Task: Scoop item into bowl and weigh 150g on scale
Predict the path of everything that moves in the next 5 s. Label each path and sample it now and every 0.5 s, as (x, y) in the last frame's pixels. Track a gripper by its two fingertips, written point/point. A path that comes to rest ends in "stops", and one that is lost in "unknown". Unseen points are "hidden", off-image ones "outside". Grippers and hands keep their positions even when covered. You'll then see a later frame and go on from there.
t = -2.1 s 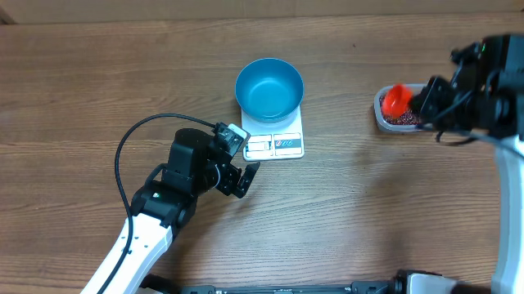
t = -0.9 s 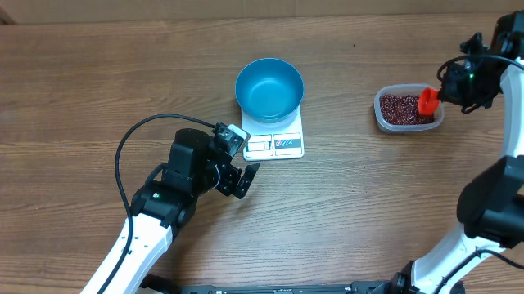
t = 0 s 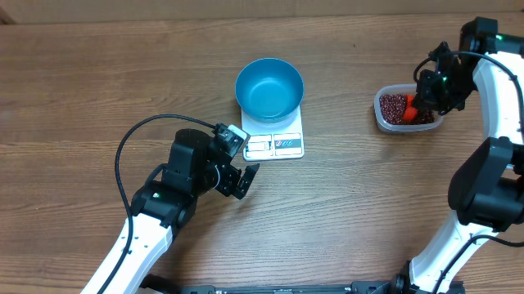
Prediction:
red measuring scoop: (412, 109) (409, 108) (410, 109) (416, 109) (418, 103) (408, 90) (377, 80) (321, 81) (290, 83) (281, 82) (280, 79)
robot's right gripper: (414, 105)/(414, 105) (412, 114)/(412, 114) (416, 116)/(416, 116) (430, 118)/(430, 118) (436, 116)/(436, 116) (431, 108)/(431, 108) (398, 95)/(398, 95) (341, 91)/(341, 91) (304, 91)/(304, 91) (293, 95)/(293, 95) (285, 94)/(285, 94)

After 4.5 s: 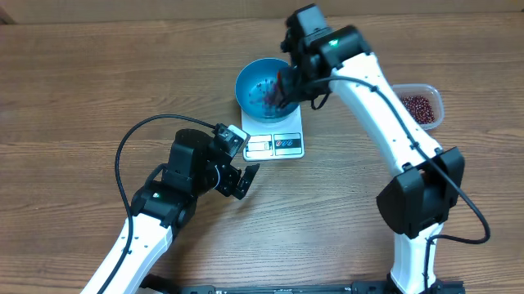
red measuring scoop: (281, 82) (280, 79) (280, 76) (308, 68) (381, 68) (423, 91) (412, 111) (400, 109) (401, 110) (409, 109) (417, 96)
robot's right gripper: (293, 95)/(293, 95) (285, 94)/(285, 94) (283, 91)/(283, 91) (304, 80)/(304, 80) (401, 78)/(401, 78) (431, 104)/(431, 104) (415, 118)/(415, 118) (397, 118)/(397, 118) (409, 117)/(409, 117) (424, 121)/(424, 121) (434, 114)/(434, 114)

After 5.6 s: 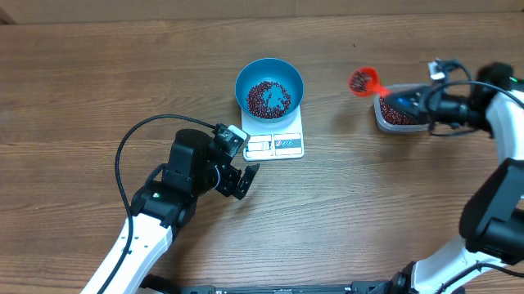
red measuring scoop: (368, 83) (303, 78) (287, 72) hidden hidden (387, 63) (430, 94) (437, 104) (420, 106) (407, 110) (399, 111)
robot's right gripper: (382, 99)/(382, 99) (320, 91)/(320, 91) (297, 89)/(297, 89) (296, 89)/(296, 89) (310, 85)/(310, 85) (426, 86)/(426, 86) (457, 109)/(458, 109) (440, 112)/(440, 112) (425, 112)/(425, 112) (413, 125)/(413, 125) (401, 125)/(401, 125)

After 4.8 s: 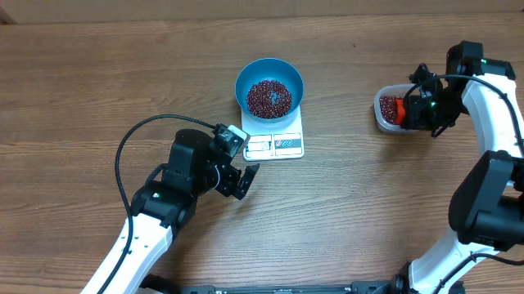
red measuring scoop: (400, 111) (399, 109) (410, 106) (394, 98) (356, 86) (317, 74) (292, 75) (284, 70) (298, 62) (317, 55) (387, 57)
robot's right gripper: (402, 126)/(402, 126) (407, 123)/(407, 123) (422, 121)/(423, 121) (425, 117)/(425, 117) (409, 106)/(409, 106) (341, 92)/(341, 92) (299, 95)/(299, 95) (294, 92)/(294, 92) (296, 91)/(296, 91) (302, 89)/(302, 89) (406, 75)/(406, 75)

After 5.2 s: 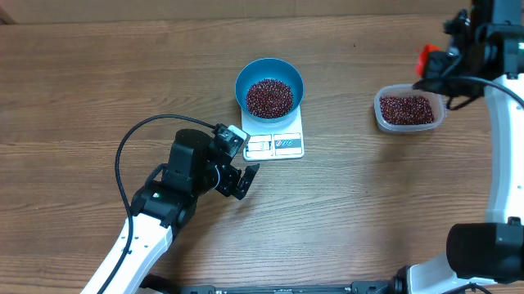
red measuring scoop: (428, 61) (416, 84) (404, 107) (397, 108) (398, 107) (409, 105) (414, 99) (379, 82) (320, 77) (285, 77) hidden
robot's right gripper: (429, 85)/(429, 85) (417, 113)/(418, 113) (405, 123)/(405, 123) (391, 123)/(391, 123) (400, 120)/(400, 120) (417, 119)/(417, 119) (427, 118)/(427, 118) (393, 102)/(393, 102) (331, 93)/(331, 93) (296, 97)/(296, 97) (295, 96)/(295, 96)

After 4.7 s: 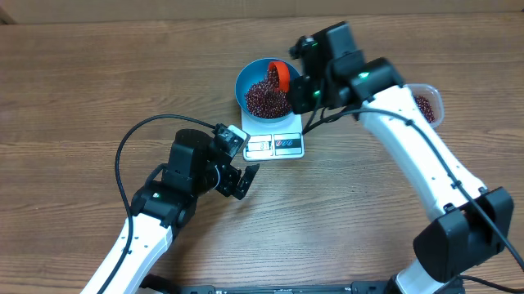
red measuring scoop: (279, 77) hidden hidden (367, 55) (427, 68) (424, 90) (421, 105) (418, 105) (416, 105) (413, 105) (418, 104)
robot's right gripper: (291, 98)/(291, 98) (300, 93)/(300, 93) (300, 93)/(300, 93) (387, 75)/(387, 75) (432, 101)/(432, 101) (425, 119)/(425, 119) (421, 126)/(421, 126) (401, 127)/(401, 127) (397, 127)/(397, 127) (419, 122)/(419, 122) (421, 119)/(421, 119)

